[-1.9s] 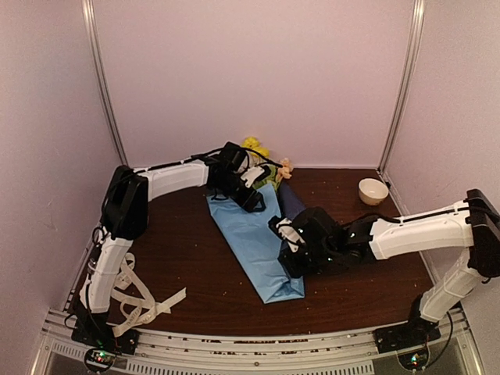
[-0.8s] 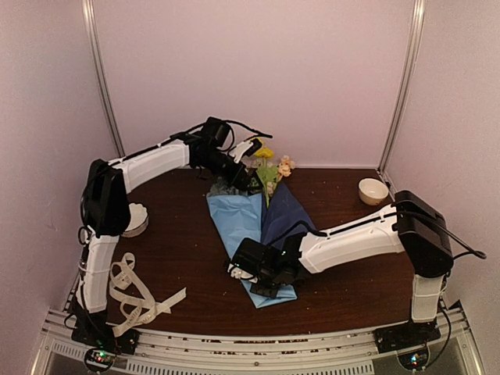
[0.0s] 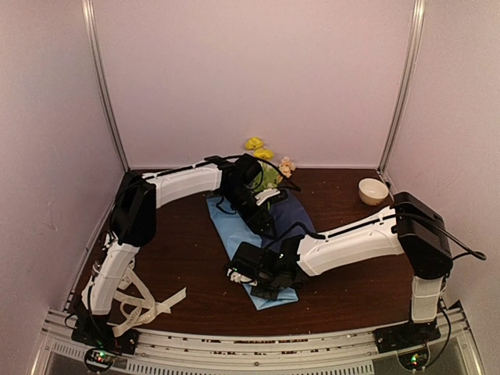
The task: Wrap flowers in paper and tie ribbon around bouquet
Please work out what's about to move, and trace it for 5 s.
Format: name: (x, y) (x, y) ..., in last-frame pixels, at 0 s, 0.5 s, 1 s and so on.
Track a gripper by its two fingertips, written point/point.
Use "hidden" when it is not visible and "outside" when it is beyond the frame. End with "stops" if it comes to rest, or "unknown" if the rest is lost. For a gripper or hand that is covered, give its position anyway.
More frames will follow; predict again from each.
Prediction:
blue wrapping paper: (262, 237) (262, 237) (265, 239) (272, 239) (282, 244) (288, 247) (289, 246) (284, 243) (272, 240) (261, 243) (259, 244)
bunch of artificial flowers: (262, 189) (262, 190) (263, 191) (264, 191) (264, 191) (264, 191) (264, 191) (264, 191) (261, 189) (254, 185) (252, 185)
left gripper: (272, 239)/(277, 237) (271, 240)/(275, 237) (260, 239)/(264, 236) (261, 240)/(266, 237) (261, 240)/(266, 237) (261, 240)/(266, 237) (261, 240)/(265, 236) (260, 239)/(265, 236) (258, 234)/(263, 229) (249, 217)/(258, 209) (241, 205)/(247, 200)
right gripper: (266, 298)/(276, 299) (266, 298)/(276, 300) (276, 293)/(283, 295) (284, 256)/(287, 261) (314, 230)/(317, 234) (343, 232)/(346, 236) (350, 238)/(353, 242) (330, 220)/(332, 224) (290, 213)/(293, 217) (263, 256)/(269, 259) (257, 269)/(263, 272)

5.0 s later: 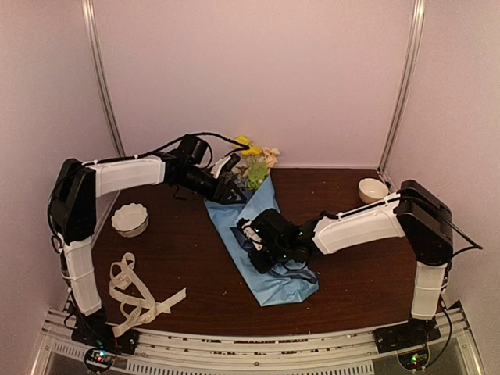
blue wrapping paper: (259, 244) (263, 245) (263, 245) (257, 239) (252, 237) (249, 236) (248, 235) (247, 234) (247, 234) (251, 233) (252, 233)
left gripper: (241, 204)/(246, 200) (234, 227)/(239, 221) (229, 229)/(237, 221) (230, 214)/(235, 210) (227, 217)/(230, 214) (224, 218)/(227, 215) (223, 219)/(226, 216) (220, 223)/(224, 220) (209, 231)/(212, 227) (214, 216)/(218, 213) (219, 221)/(222, 218)
right gripper: (257, 270)/(263, 273) (256, 270)/(263, 273) (256, 269)/(264, 273) (260, 271)/(269, 276) (257, 298)/(267, 301) (263, 301)/(273, 304) (262, 284)/(272, 289) (263, 295)/(271, 298) (264, 294)/(272, 298) (268, 294)/(276, 297) (277, 297)/(285, 300)

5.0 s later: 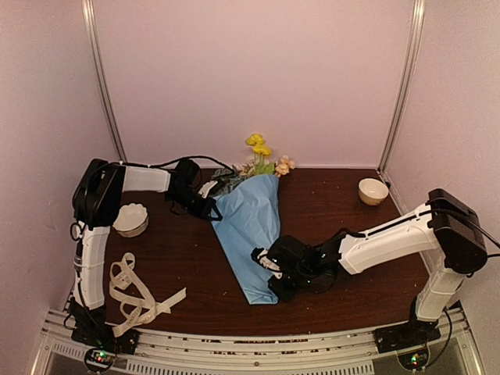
left gripper: (220, 221)/(223, 218) (218, 220)/(221, 217) (218, 220)/(221, 217) (220, 220)/(223, 217) (220, 220)/(223, 216) (220, 220)/(223, 216) (219, 219)/(222, 215) (219, 221)/(222, 217) (221, 224)/(224, 220) (224, 228)/(227, 224) (208, 258)/(214, 255)
right gripper: (277, 297)/(286, 300) (301, 309)/(312, 314) (269, 288)/(279, 292) (281, 279)/(290, 283) (290, 266)/(300, 272) (271, 256)/(275, 260) (266, 253)/(268, 258) (263, 252)/(266, 257) (259, 250)/(261, 255) stops

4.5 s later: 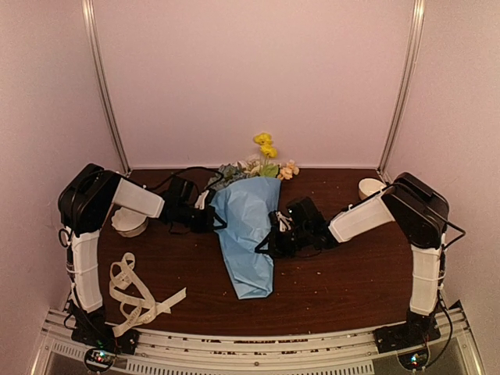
cream printed ribbon: (137, 298) (137, 298) (137, 298) (137, 298) (138, 295) (142, 272) (151, 247) (183, 271) (195, 277) stops
left gripper: (224, 228)/(227, 224) (206, 260)/(213, 257) (189, 293)/(198, 291) (177, 304)/(184, 303) (172, 286)/(176, 284) (170, 221)/(172, 218) (184, 164)/(186, 160) (272, 266)/(275, 259) (267, 240)/(261, 216) (252, 237)/(249, 222) (237, 235)/(238, 228)
right gripper: (255, 248)/(257, 253) (256, 249)/(258, 253) (257, 249)/(260, 253) (259, 249)/(262, 254) (261, 250)/(263, 254) (261, 250)/(264, 254) (262, 250)/(264, 255) (262, 250)/(264, 255) (262, 249)/(264, 254) (264, 246)/(267, 251) (267, 242)/(269, 247)

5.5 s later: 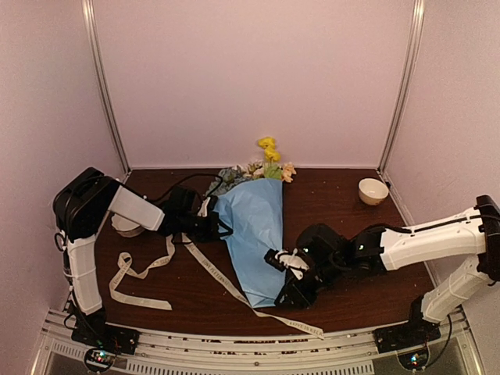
cream printed ribbon: (195, 279) (195, 279) (195, 276) (208, 270) (217, 248) (221, 247) (223, 252) stops
left gripper: (230, 234)/(233, 230) (230, 228)/(233, 224) (232, 223)/(234, 219) (233, 218)/(236, 214) (233, 219)/(235, 215) (231, 226)/(234, 222) (229, 232)/(232, 228) (202, 241)/(207, 235) (169, 263)/(176, 258) (154, 273)/(161, 270) (145, 272)/(152, 268)
right gripper: (276, 303)/(287, 308) (278, 319)/(295, 327) (297, 312)/(303, 315) (321, 261)/(325, 264) (341, 164)/(343, 168) (297, 173)/(299, 178) (246, 218)/(248, 222) (247, 238)/(250, 242) stops

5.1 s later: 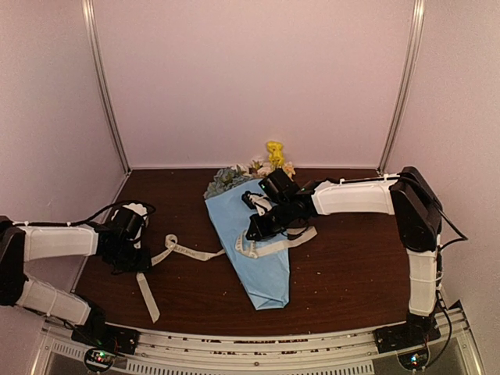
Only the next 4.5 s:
cream printed ribbon: (223, 253) (233, 245) (256, 240) (260, 237) (260, 234) (260, 235) (261, 235) (262, 234) (250, 235) (244, 241)
left gripper: (143, 271)/(150, 267) (175, 245)/(179, 239) (257, 215)/(261, 211) (273, 206)/(275, 203) (271, 199)/(274, 196) (269, 203)/(274, 198) (251, 213)/(258, 207) (218, 227)/(227, 223) (207, 229)/(212, 225) (194, 249)/(207, 242)
right gripper: (246, 236)/(249, 240) (230, 205)/(232, 210) (234, 192)/(238, 199) (271, 182)/(273, 187) (277, 213)/(279, 219) (271, 207)/(274, 213) (268, 203)/(271, 209) stops

